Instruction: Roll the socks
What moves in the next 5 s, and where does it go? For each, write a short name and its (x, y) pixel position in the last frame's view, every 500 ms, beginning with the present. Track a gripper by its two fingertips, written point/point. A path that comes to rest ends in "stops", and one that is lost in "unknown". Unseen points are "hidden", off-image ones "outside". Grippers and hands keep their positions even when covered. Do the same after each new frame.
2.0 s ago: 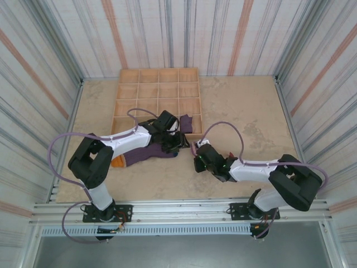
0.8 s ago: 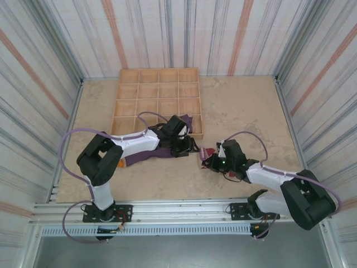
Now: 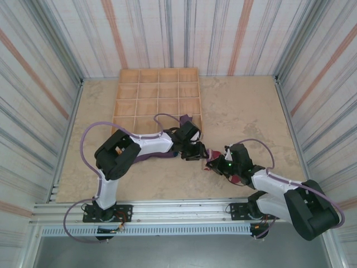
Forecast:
beige sock with red toe and heel: (222, 166) (223, 166) (225, 166) (215, 162) (207, 154) (198, 157) (195, 159) (193, 160) (192, 160) (192, 158) (191, 157)
robot's left gripper: (200, 159)/(208, 157) (205, 157)/(210, 157) (209, 156)/(209, 156) (198, 152)/(198, 151) (190, 157)/(190, 157) (180, 162)/(181, 162) (175, 165)/(175, 164) (173, 167)/(174, 166) (172, 167)/(173, 167) (172, 166)/(172, 165) (166, 166)/(174, 156)
robot's right gripper: (208, 164)/(208, 165) (210, 163)/(210, 164) (209, 160)/(213, 164) (216, 163)/(222, 168) (209, 147)/(217, 151) (195, 149)/(207, 147) (188, 174)/(198, 164) (178, 177)/(186, 166) (178, 175)/(182, 169) (179, 172)/(179, 171) (185, 165)/(186, 164)

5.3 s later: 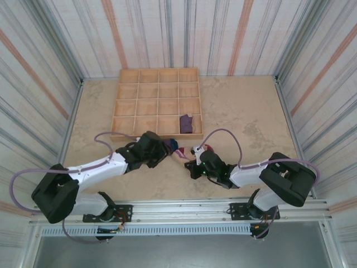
robot's left gripper: (162, 158)/(171, 149) (186, 146)/(194, 146) (185, 150)/(192, 153) (183, 152)/(190, 155) (186, 153)/(187, 153) (179, 153)/(180, 153) (178, 149)/(185, 148) (169, 135)/(181, 136) (173, 156)/(185, 155) (173, 159)/(185, 152) (176, 156)/(185, 150)
robot's right gripper: (186, 165)/(186, 165) (185, 167)/(186, 167) (185, 167)/(186, 167) (185, 167)/(186, 167) (187, 167)/(188, 167) (195, 165)/(196, 165) (192, 162)/(193, 162) stops

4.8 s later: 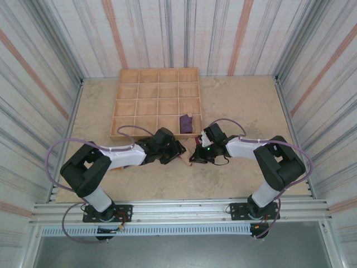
beige sock with red toe and heel: (188, 150) (188, 150) (190, 151) (192, 152) (191, 152) (194, 147) (194, 147) (195, 146) (196, 147) (195, 148) (194, 149)
robot's left gripper: (175, 156)/(185, 150) (179, 154)/(182, 152) (180, 153)/(182, 152) (181, 157)/(183, 157) (179, 157)/(181, 156) (174, 156)/(184, 151) (173, 154)/(183, 149) (180, 151)/(191, 147) (186, 147)/(191, 146) (186, 150)/(188, 149) (183, 154)/(185, 153)
robot's right gripper: (191, 160)/(192, 160) (190, 159)/(191, 159) (189, 157)/(198, 154) (185, 168)/(195, 158) (182, 163)/(187, 158) (186, 156)/(187, 155) (190, 152)/(191, 152) (192, 153)/(192, 154) (192, 153)/(193, 155) (192, 156)/(201, 158) (187, 166)/(198, 158)

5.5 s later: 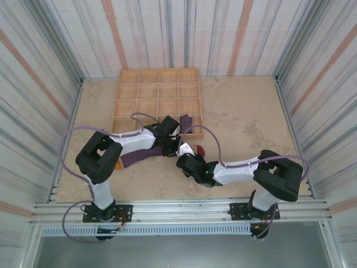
beige sock with red toe and heel: (192, 150) (195, 148) (197, 147) (198, 147) (197, 148) (196, 147) (195, 145) (196, 145) (197, 146) (199, 146) (201, 146)
robot's left gripper: (182, 154)/(185, 153) (179, 153)/(189, 148) (182, 151)/(192, 147) (188, 150)/(197, 147) (193, 149)/(195, 149) (188, 152)/(189, 152) (185, 154)/(189, 153) (185, 153)/(193, 149) (187, 147)/(195, 144) (194, 146)/(197, 145) (196, 147)/(198, 146)
robot's right gripper: (185, 158)/(190, 155) (193, 152)/(194, 152) (197, 150)/(197, 151) (201, 150)/(201, 150) (200, 149)/(205, 152) (193, 159)/(204, 156) (191, 157)/(195, 156) (198, 151)/(199, 151) (200, 150)/(200, 151) (202, 150)/(203, 152) (202, 143)/(211, 149)

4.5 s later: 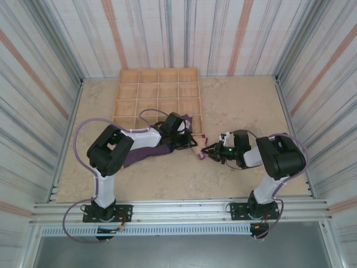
beige sock with red toe and heel: (199, 146) (201, 146) (196, 138) (190, 131) (184, 123) (167, 123) stops
purple sock with orange cuff: (139, 153) (139, 153) (139, 153) (139, 153) (139, 153) (139, 153) (139, 153) (139, 153) (139, 153) (139, 153) (151, 154)
robot's left gripper: (194, 146)/(197, 145) (196, 147)/(198, 146) (196, 146)/(198, 146) (188, 147)/(197, 145) (154, 141)/(164, 136) (138, 153)/(147, 147) (139, 154)/(148, 148) (140, 154)/(149, 149) (141, 156)/(150, 150) (142, 156)/(150, 151) (140, 150)/(148, 146)
robot's right gripper: (202, 150)/(203, 152) (202, 143)/(211, 148) (199, 148)/(203, 149) (203, 151)/(205, 151) (184, 126)/(186, 127) (167, 124)/(168, 125) (166, 125)/(167, 126) (163, 125)/(164, 126) (158, 124)/(168, 128) (162, 127)/(175, 131) (173, 138)/(190, 141)

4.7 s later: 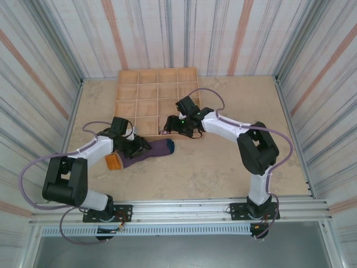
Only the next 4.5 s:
purple sock with orange cuff: (139, 153) (159, 154) (178, 155) (195, 156) (199, 154) (204, 152) (207, 150) (207, 150) stops
robot's left gripper: (143, 153)/(151, 148) (136, 151)/(145, 148) (165, 155)/(173, 152) (196, 156)/(205, 152) (180, 147)/(190, 143) (168, 153)/(179, 150) (174, 165)/(182, 162) (182, 171)/(187, 169) (187, 171)/(187, 171) (189, 168)/(190, 168)
robot's right gripper: (165, 129)/(179, 133) (181, 146)/(199, 148) (197, 156)/(214, 159) (211, 149)/(226, 154) (214, 149)/(228, 157) (213, 129)/(227, 135) (202, 147)/(217, 147) (197, 166)/(209, 163) (192, 174)/(205, 169) (189, 176)/(201, 170)

